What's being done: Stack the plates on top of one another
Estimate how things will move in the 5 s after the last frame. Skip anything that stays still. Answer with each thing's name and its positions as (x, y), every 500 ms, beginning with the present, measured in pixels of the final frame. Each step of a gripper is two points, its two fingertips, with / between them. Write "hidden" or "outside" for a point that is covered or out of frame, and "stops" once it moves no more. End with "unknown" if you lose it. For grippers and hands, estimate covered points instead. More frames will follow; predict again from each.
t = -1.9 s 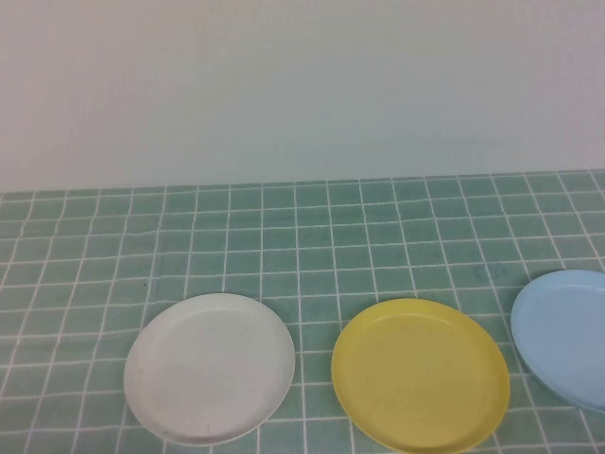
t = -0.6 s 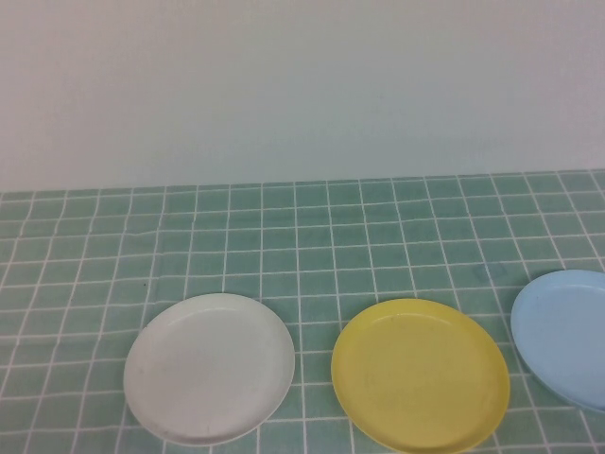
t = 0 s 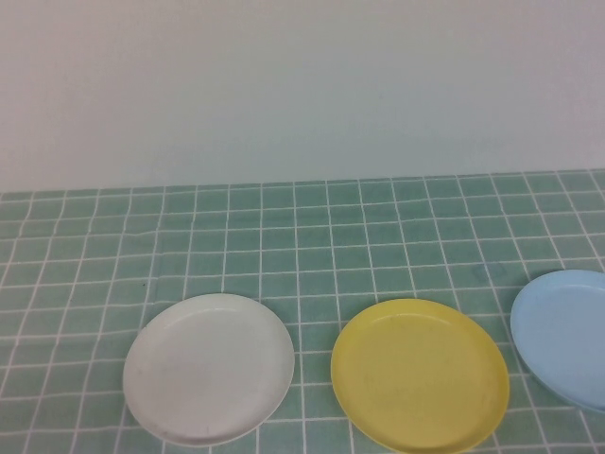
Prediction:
white plate: (209, 369) (209, 369) (209, 369) (209, 369) (209, 369) (209, 369) (212, 342) (275, 313) (341, 320) (380, 344) (412, 364)
robot's left gripper: outside outside (23, 302)/(24, 301) (84, 358)/(112, 351) (116, 378)/(142, 371) (126, 382)/(142, 377) (136, 363)/(136, 363) (176, 287)/(177, 287) (310, 306)/(310, 306) (331, 339)/(331, 339) (329, 346)/(330, 346)

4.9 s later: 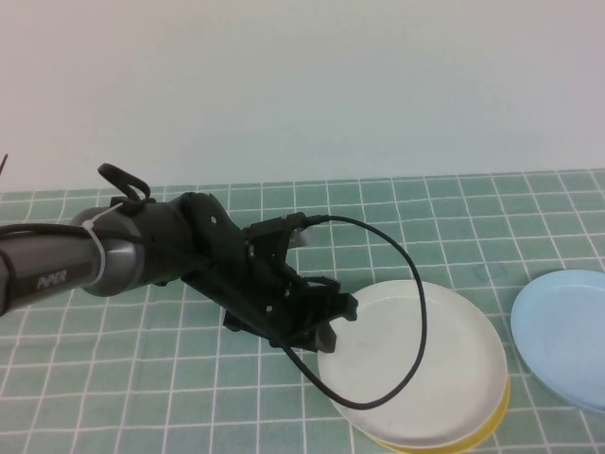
white plate: (412, 363) (409, 368) (406, 373) (410, 373) (416, 373) (423, 373) stops
robot's left gripper: (331, 346)/(331, 346) (322, 346)/(323, 346) (321, 331)/(339, 330) (306, 322)/(324, 321) (326, 341)/(344, 338) (335, 330)/(350, 329) (348, 296)/(348, 296) (378, 256)/(378, 256) (372, 210)/(372, 210) (315, 142)/(315, 142) (155, 21)/(155, 21)

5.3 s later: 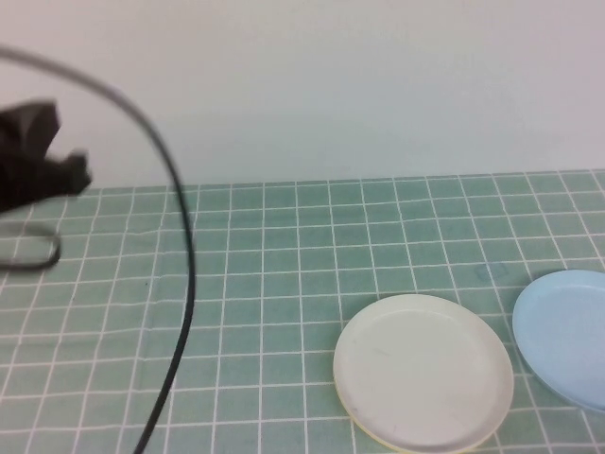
robot's left gripper: (52, 121)/(52, 121) outside outside outside outside stops

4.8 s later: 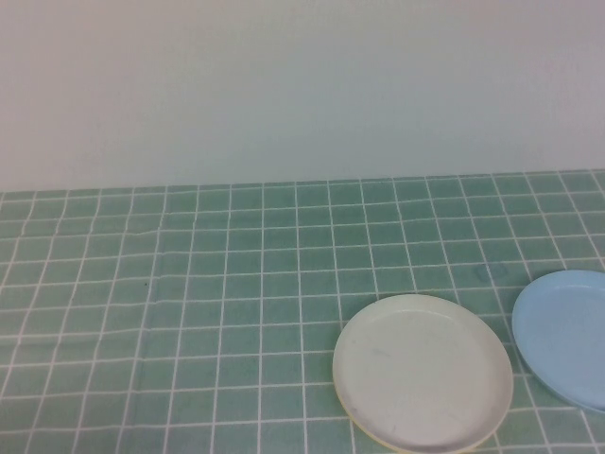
light blue plate: (596, 340) (596, 340) (596, 340) (595, 340) (594, 340) (591, 337) (571, 274) (512, 279) (436, 355) (437, 362) (427, 363)
robot's right gripper: outside outside outside outside outside outside outside (566, 273)/(567, 274) (512, 345)/(514, 346) (511, 354)/(512, 354) (500, 349)/(501, 349)

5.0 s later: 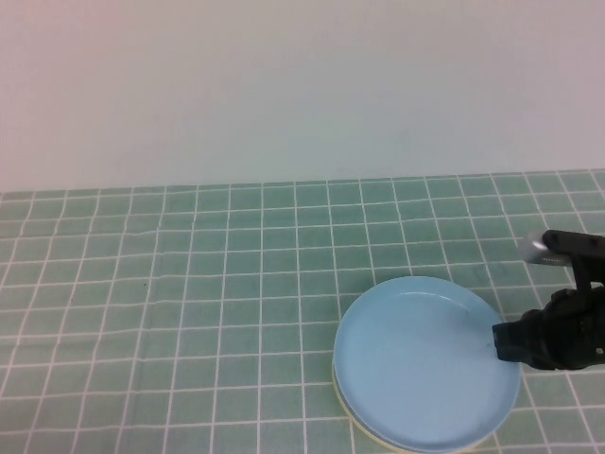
robot's right gripper: (500, 349)/(501, 349) (491, 361)/(507, 362) (501, 313)/(524, 309) (534, 244)/(535, 244) (551, 236)/(551, 236) outside outside outside outside outside outside

